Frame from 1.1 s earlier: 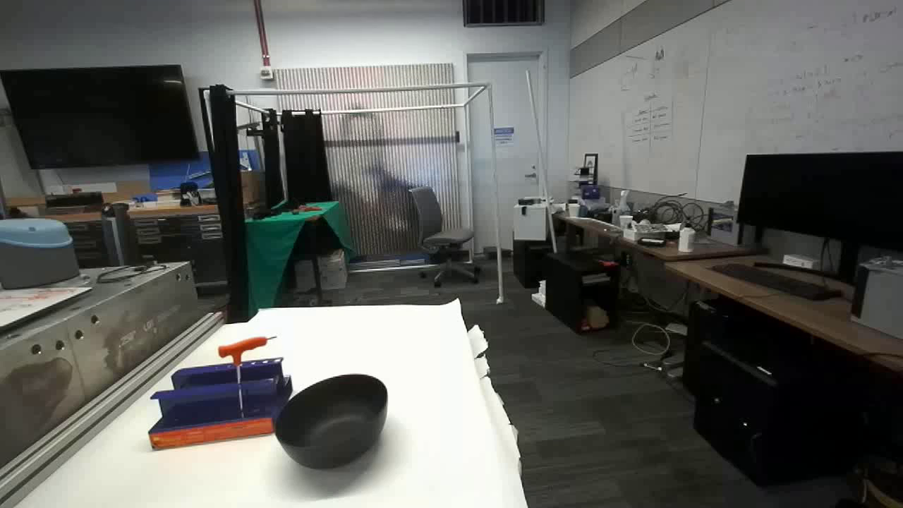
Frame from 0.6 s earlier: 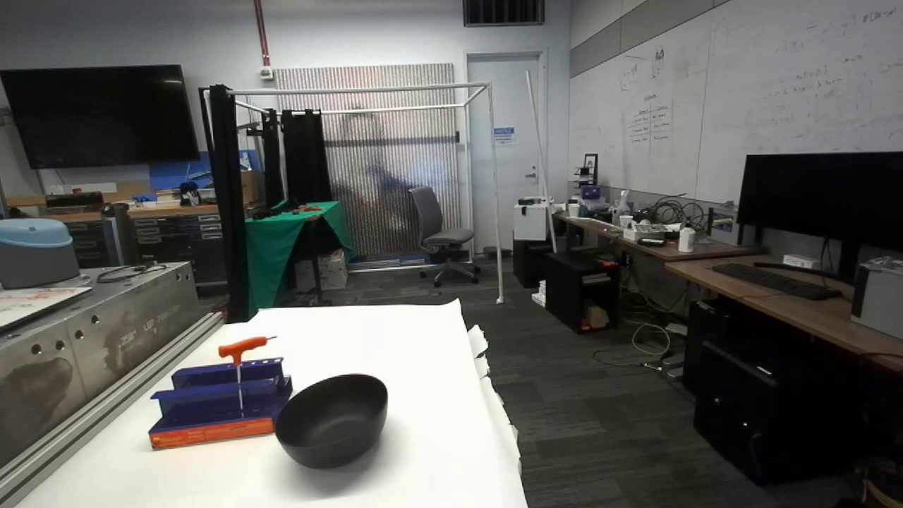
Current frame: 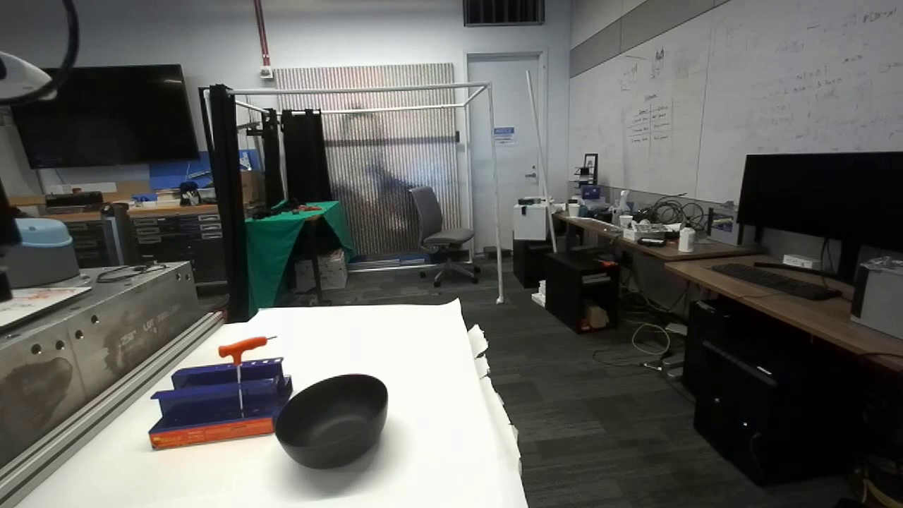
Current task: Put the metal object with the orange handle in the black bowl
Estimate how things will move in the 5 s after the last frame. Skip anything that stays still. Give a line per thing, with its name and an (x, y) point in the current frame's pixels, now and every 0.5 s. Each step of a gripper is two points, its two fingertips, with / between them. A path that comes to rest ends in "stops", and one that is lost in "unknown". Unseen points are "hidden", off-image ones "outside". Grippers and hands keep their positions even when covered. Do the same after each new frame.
orange-handled hex key: (244, 373) (244, 373) (244, 373) (244, 373) (244, 373) (244, 373) (233, 357) (215, 333) (200, 319) (271, 348) (313, 380)
gripper: outside (108, 322)/(77, 321) (158, 331)/(132, 321) (204, 339)/(183, 326) (240, 350)/(220, 334) (249, 363)/(238, 353) (242, 360)/(238, 356) (215, 318)/(210, 315) (195, 298)/(192, 299) (268, 334)/(265, 334) (315, 358)/(312, 358)

